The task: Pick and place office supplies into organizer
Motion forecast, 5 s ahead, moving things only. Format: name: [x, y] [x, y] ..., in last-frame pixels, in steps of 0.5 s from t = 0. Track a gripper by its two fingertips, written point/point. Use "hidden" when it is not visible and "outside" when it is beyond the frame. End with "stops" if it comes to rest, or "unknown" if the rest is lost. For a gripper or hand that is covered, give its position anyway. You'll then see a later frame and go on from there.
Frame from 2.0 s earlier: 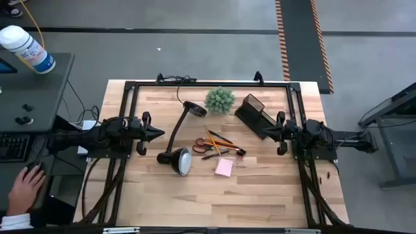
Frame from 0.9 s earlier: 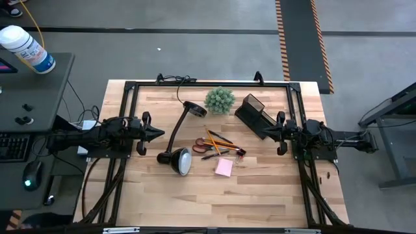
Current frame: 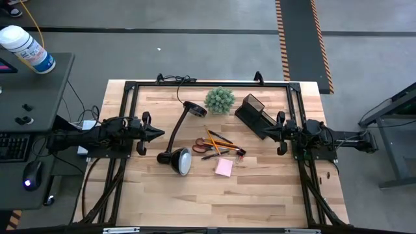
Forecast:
robot's right gripper: [261, 131]/[261, 131] [261, 131]/[261, 131] [261, 131]/[261, 131] [261, 130]/[261, 130] [261, 131]/[261, 130] [261, 127]/[261, 127] [256, 133]/[256, 132] [249, 135]/[249, 133] [234, 132]/[234, 128] [219, 131]/[221, 128] [210, 139]/[211, 137]

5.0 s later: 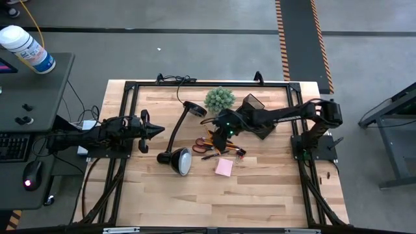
yellow pencil: [213, 140] [213, 140] [213, 140] [213, 140] [213, 140] [213, 140] [213, 139] [213, 138] hidden hidden [238, 98]
robot's right gripper: [210, 139]/[211, 137] [211, 139]/[214, 137] [209, 139]/[214, 135] [209, 140]/[213, 137] [208, 141]/[213, 138] [209, 141]/[214, 138] [210, 141]/[213, 138] [212, 139]/[212, 139] [212, 136]/[212, 136] [233, 115]/[233, 115] [238, 102]/[239, 101]

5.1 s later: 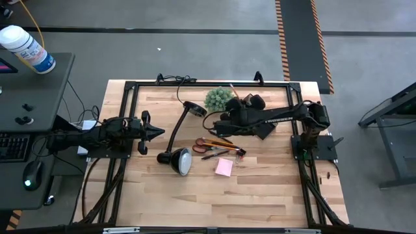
yellow pencil: [238, 98] [247, 95] [256, 92] [259, 90] [254, 90] [251, 93] [251, 98] stops
robot's right gripper: [240, 100]/[241, 99] [256, 97]/[257, 97] [262, 94]/[262, 94] [258, 89]/[258, 88] [252, 90]/[252, 90] [248, 92]/[251, 91] [237, 95]/[240, 93] [221, 129]/[223, 126] [227, 146]/[228, 143] [227, 152]/[228, 149] [227, 150]/[228, 147]

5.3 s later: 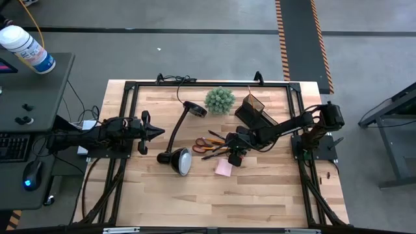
yellow pencil: [222, 147] [222, 147] [222, 147] [222, 147] [222, 148] [222, 148] [221, 148] [219, 143] [216, 138] [215, 132] [213, 127]
small red sharpener: [240, 154] [239, 155] [239, 155] [239, 155] [239, 155] [240, 157] [242, 164] stops
robot's right gripper: [228, 151]/[229, 147] [215, 149]/[216, 146] [207, 151]/[207, 147] [207, 149]/[207, 146] [205, 151]/[206, 147] [206, 150]/[206, 149] [205, 149]/[205, 149] [211, 130]/[211, 130] [220, 132]/[220, 132] [231, 136]/[231, 136] [233, 155]/[233, 155]

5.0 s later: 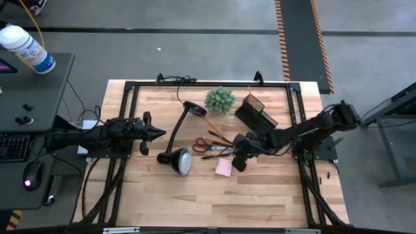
robot's right gripper: [233, 155]/[233, 155] [234, 163]/[236, 161] [230, 169]/[234, 167] [231, 168]/[234, 167] [234, 166]/[237, 164] [234, 163]/[238, 162] [234, 164]/[237, 163] [234, 162]/[237, 161] stops

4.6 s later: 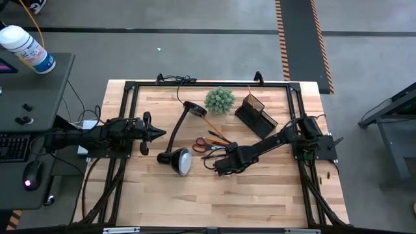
robot's right gripper: [233, 163]/[236, 162] [233, 162]/[234, 161] [241, 147]/[241, 147] [244, 120]/[244, 119] [249, 113]/[249, 112] [245, 113]/[246, 111] [244, 115]/[246, 112] [242, 130]/[244, 128] [242, 149]/[245, 147] [241, 163]/[244, 161] [248, 165]/[250, 162]

